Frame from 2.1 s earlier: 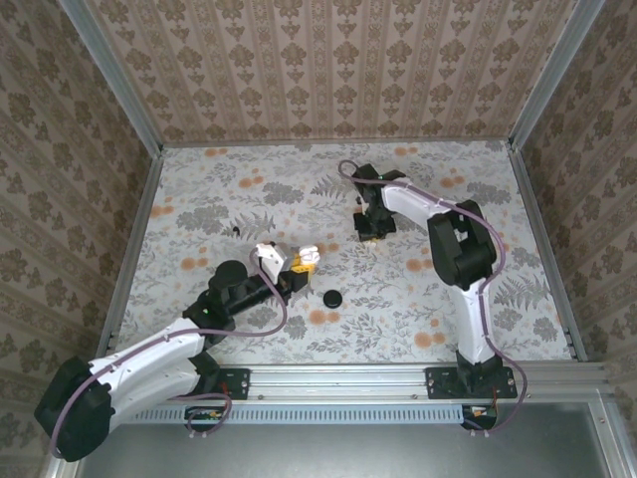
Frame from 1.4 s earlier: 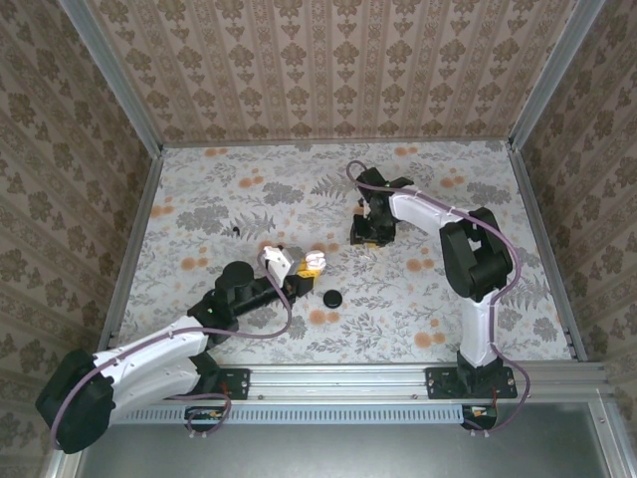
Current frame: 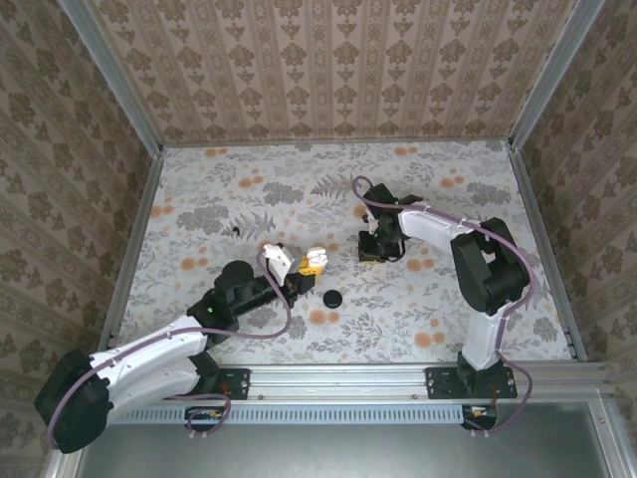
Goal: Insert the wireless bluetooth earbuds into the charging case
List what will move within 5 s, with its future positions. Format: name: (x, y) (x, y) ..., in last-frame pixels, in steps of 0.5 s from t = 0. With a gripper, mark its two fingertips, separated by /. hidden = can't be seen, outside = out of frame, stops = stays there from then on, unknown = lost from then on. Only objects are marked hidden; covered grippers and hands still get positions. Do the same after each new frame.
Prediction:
white charging case: (317, 257) (316, 256) (315, 256) (314, 257) (318, 258) (334, 247) (342, 233) stops
robot's left gripper: (315, 263)/(319, 267) (315, 262)/(318, 266) (312, 261)/(316, 266) (313, 262)/(316, 267) (315, 265)/(319, 269) (334, 251)/(338, 255) (343, 239)/(347, 243) stops
robot's right gripper: (364, 261)/(367, 261) (353, 254)/(367, 255) (355, 257)/(365, 257) (358, 258)/(363, 258) (363, 246)/(366, 246) (368, 217)/(371, 216) (355, 220)/(357, 220) (344, 222)/(346, 222) (340, 224)/(342, 224) stops

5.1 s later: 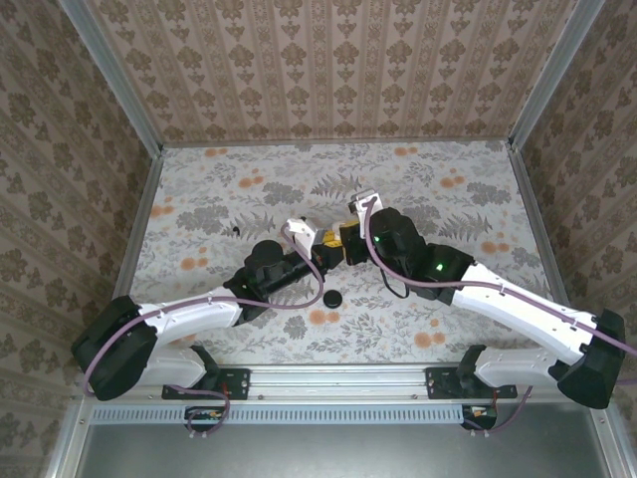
white charging case: (339, 230) (339, 230) (339, 229) (339, 228) (339, 227) (339, 225) (340, 229) (345, 237) (345, 238) (330, 231) (305, 232)
robot's left gripper: (342, 236)/(346, 240) (342, 236)/(346, 240) (342, 237)/(346, 240) (342, 236)/(346, 240) (342, 234)/(346, 238) (342, 233)/(346, 236) (343, 234)/(346, 238) (345, 244)/(347, 249) (345, 243)/(347, 247) (333, 234)/(335, 238) (285, 225)/(289, 227)
robot's right gripper: (343, 228)/(344, 228) (342, 230)/(343, 229) (340, 231)/(343, 230) (340, 235)/(344, 233) (335, 235)/(346, 231) (330, 236)/(344, 232) (346, 214)/(361, 211) (349, 219)/(356, 221) (339, 224)/(342, 225) (345, 226)/(348, 227) (357, 236)/(364, 237)

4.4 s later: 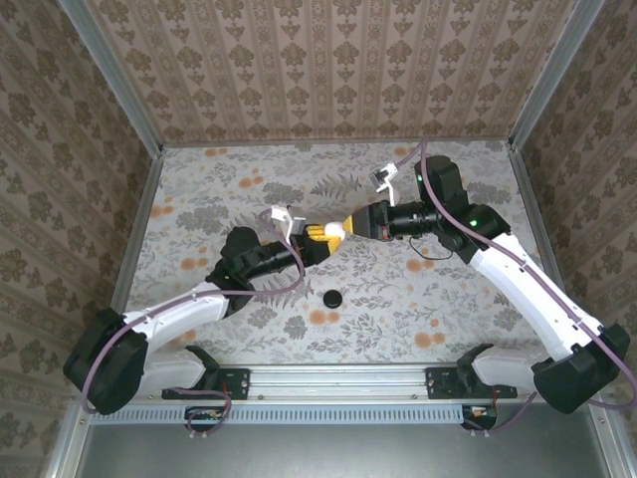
white charging case: (334, 231) (310, 232) (286, 233) (288, 232) (285, 235) (285, 236) (285, 236) (285, 236) (285, 236) (285, 236) hidden
robot's left gripper: (335, 234)/(338, 238) (298, 225)/(302, 227) (272, 236)/(276, 235) (287, 238)/(290, 237) (266, 236)/(281, 235) (242, 254)/(259, 253) (245, 261)/(263, 261) (254, 264)/(271, 264) (270, 262)/(285, 267) (323, 258)/(335, 274) (332, 239)/(343, 253)
robot's right gripper: (344, 227)/(347, 227) (354, 231)/(360, 232) (351, 253)/(362, 254) (344, 280)/(358, 280) (340, 289)/(356, 288) (326, 295)/(350, 291) (322, 302)/(345, 296) (327, 302)/(346, 298) (329, 285)/(346, 283) (327, 242)/(344, 244) (331, 242)/(347, 245)

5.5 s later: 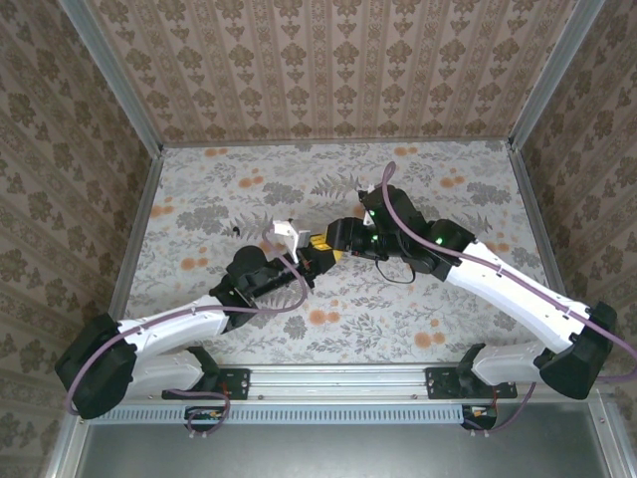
black round charging case: hidden (317, 226) (314, 230) (309, 227) (308, 227) (310, 233) (313, 239) (314, 244) (313, 242) (307, 246) (282, 252)
robot's left gripper: (338, 241)/(340, 243) (317, 232)/(319, 234) (313, 236)/(314, 238) (308, 233)/(309, 236) (308, 233)/(308, 235) (305, 234)/(307, 240) (279, 232)/(287, 245) (300, 243)/(302, 255) (313, 246)/(314, 252) (311, 252)/(311, 256) (284, 262)/(286, 266)
robot's right gripper: (328, 237)/(346, 242) (344, 223)/(358, 226) (321, 218)/(328, 217) (316, 220)/(320, 219) (313, 223)/(314, 223) (313, 227)/(314, 226) (320, 230)/(321, 228) (319, 238)/(321, 235) (317, 236)/(319, 234) (310, 232)/(315, 226) (304, 224)/(316, 221)

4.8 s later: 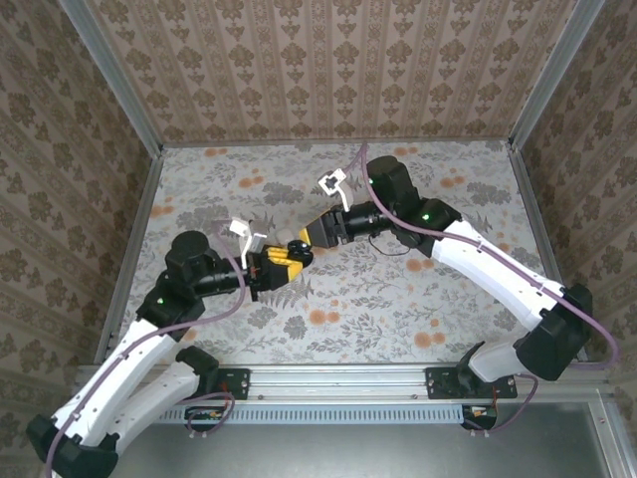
black round charging case: (300, 253) (256, 250) (242, 247) (233, 247) (230, 248) (227, 250) (228, 253) (230, 255) (232, 257) stops
black earbud: hidden (236, 231) hidden hidden hidden hidden hidden hidden (280, 282) (280, 282) hidden
robot's left gripper: (299, 260)/(300, 264) (256, 258)/(260, 262) (236, 253)/(241, 256) (233, 254)/(238, 257) (230, 255)/(236, 258) (227, 257)/(232, 260) (227, 262)/(232, 264) (228, 262)/(233, 265) (232, 264)/(237, 266) (237, 261)/(242, 264) (237, 263)/(242, 265)
robot's right gripper: (301, 234)/(310, 228) (289, 208)/(306, 206) (247, 225)/(264, 223) (232, 223)/(247, 221) (227, 228)/(241, 226) (227, 238)/(233, 236) (240, 247)/(241, 247) (269, 264)/(270, 263) (304, 286)/(308, 284) (283, 275)/(296, 270) (272, 282)/(281, 276)

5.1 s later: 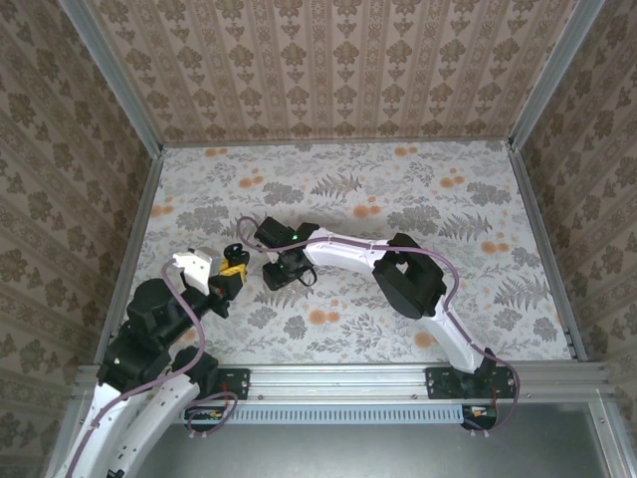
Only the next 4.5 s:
black round charging case: (236, 255) (236, 255) (256, 255) (272, 249) (277, 245) stops
robot's left gripper: (237, 263)/(242, 265) (237, 262)/(241, 265) (253, 264)/(257, 267) (275, 256)/(278, 259) (281, 254)/(284, 258) (278, 251)/(281, 255) stops
robot's right gripper: (273, 283)/(282, 278) (285, 277)/(289, 275) (336, 267)/(339, 267) (325, 230)/(327, 229) (296, 236)/(297, 234) (285, 236)/(286, 235) (283, 235)/(283, 234) (282, 237)/(283, 237) stops

